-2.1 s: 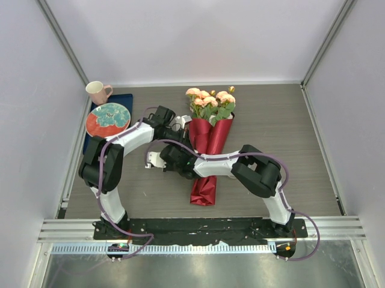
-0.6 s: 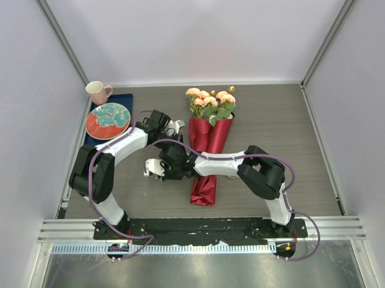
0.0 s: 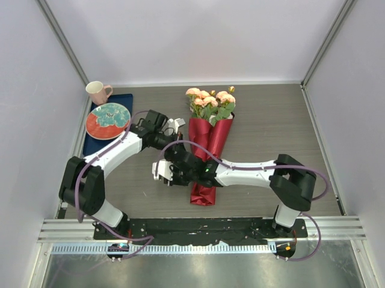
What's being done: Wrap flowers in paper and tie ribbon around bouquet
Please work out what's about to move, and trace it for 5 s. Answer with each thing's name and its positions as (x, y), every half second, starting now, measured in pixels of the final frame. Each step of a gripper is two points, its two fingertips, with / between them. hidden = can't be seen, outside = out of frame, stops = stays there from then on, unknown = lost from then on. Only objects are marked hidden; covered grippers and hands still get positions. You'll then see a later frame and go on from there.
robot's left gripper: (191, 164)/(191, 164) (193, 159)/(193, 159) (192, 154)/(192, 154) (184, 153)/(184, 153) (185, 154)/(185, 154) (184, 153)/(184, 153) (183, 158)/(183, 158) (185, 153)/(185, 153) stops
robot's right gripper: (172, 179)/(172, 174) (165, 182)/(167, 169) (163, 183)/(164, 167) (160, 177)/(161, 160) (160, 177)/(161, 163) (159, 177)/(159, 176) (160, 185)/(160, 185) (155, 190)/(157, 172) (158, 183)/(159, 167) (156, 187)/(157, 181) (159, 187)/(159, 187)

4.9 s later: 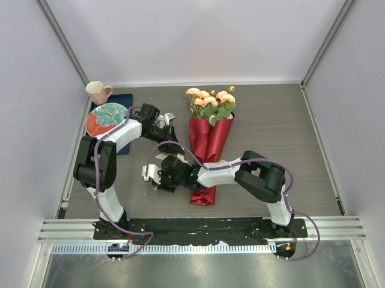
cream printed ribbon: (199, 167) (199, 168) (198, 169) (198, 169) (198, 168) (203, 168) (209, 169) (211, 168) (214, 167) (218, 167) (213, 171)
robot's left gripper: (184, 153)/(184, 153) (183, 152)/(183, 152) (189, 148)/(189, 148) (203, 148)/(203, 148) (199, 147)/(199, 147) (196, 145)/(196, 145) (195, 144)/(195, 144) (194, 143)/(194, 143) (189, 140)/(189, 140) (188, 141)/(188, 141) (188, 143)/(188, 143)
robot's right gripper: (157, 187)/(157, 187) (160, 185)/(160, 185) (173, 174)/(173, 174) (176, 161)/(176, 161) (167, 160)/(167, 160) (249, 158)/(249, 158) (273, 179)/(273, 179) (286, 180)/(286, 180) (303, 169)/(303, 169) (322, 166)/(322, 166) (293, 166)/(302, 177)

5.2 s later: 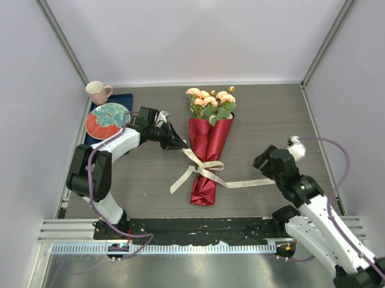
robot's left gripper: (187, 147)/(187, 147) (186, 148)/(186, 148) (186, 149)/(186, 149) (185, 150)/(185, 150) (181, 158)/(181, 158) (177, 163)/(177, 163) (176, 165)/(176, 165) (175, 167)/(175, 167) (166, 173)/(175, 170) (199, 150)/(206, 152) (208, 163)/(214, 167)
robot's right gripper: (256, 160)/(268, 168) (205, 178)/(215, 172) (204, 177)/(212, 171) (208, 173)/(208, 173) (209, 170)/(210, 169) (208, 172)/(212, 171) (209, 177)/(215, 175) (212, 175)/(212, 175) (209, 176)/(209, 176) (206, 176)/(209, 176) (209, 178)/(209, 178)

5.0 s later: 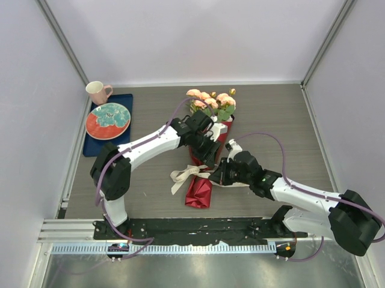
robot's left gripper: (208, 163)/(214, 167) (205, 164)/(211, 168) (207, 166)/(207, 166) (207, 169)/(207, 169) (207, 172)/(207, 172) (203, 177)/(203, 177) (203, 177)/(203, 177) (201, 177)/(204, 178) (202, 160)/(208, 162) (199, 167)/(202, 168) (201, 167)/(201, 167)
robot's right gripper: (209, 178)/(209, 178) (209, 178)/(209, 178) (207, 177)/(207, 177) (205, 172)/(205, 172) (203, 166)/(203, 166) (204, 165)/(205, 166) (207, 167)/(213, 171) (205, 171)/(205, 171) (206, 172)/(206, 172) (206, 173)/(206, 173) (207, 176)/(207, 176)

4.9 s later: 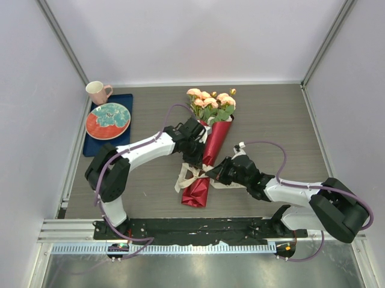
robot's left gripper: (202, 167)/(202, 167) (203, 162)/(203, 162) (205, 163)/(205, 163) (204, 161)/(204, 161) (203, 162)/(203, 162) (204, 164)/(204, 164) (200, 162)/(201, 162) (199, 169)/(199, 169) (198, 171)/(198, 171) (189, 164)/(195, 164) (170, 184)/(179, 182)
robot's right gripper: (206, 174)/(206, 174) (205, 176)/(211, 176) (204, 167)/(215, 162) (203, 163)/(207, 160) (203, 165)/(207, 162) (204, 164)/(204, 164) (203, 163)/(204, 162) (199, 164)/(206, 162) (199, 165)/(206, 164) (200, 169)/(205, 167) (201, 164)/(202, 164)

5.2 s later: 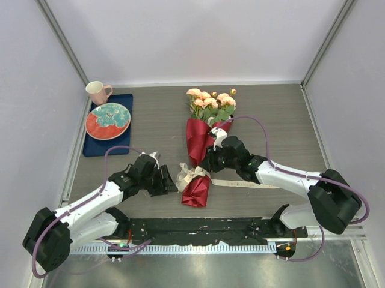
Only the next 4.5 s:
cream printed ribbon: (212, 178) (213, 177) (213, 176) (213, 176) (213, 176) (212, 175) (210, 175) (208, 174) (206, 174) (205, 175)
robot's left gripper: (168, 192)/(177, 189) (169, 192)/(178, 189) (169, 194)/(179, 192) (178, 185)/(187, 182) (182, 184)/(188, 181) (180, 181)/(183, 180) (177, 179)/(182, 178) (176, 179)/(176, 179) (168, 182)/(168, 182) (159, 182)/(175, 176)
robot's right gripper: (200, 165)/(203, 164) (199, 169)/(200, 168) (200, 158)/(200, 158) (201, 157)/(201, 157) (201, 157)/(201, 157) (202, 160)/(202, 160) (202, 160)/(202, 160) (206, 157)/(206, 157) (217, 158)/(217, 158) (215, 158)/(215, 158)

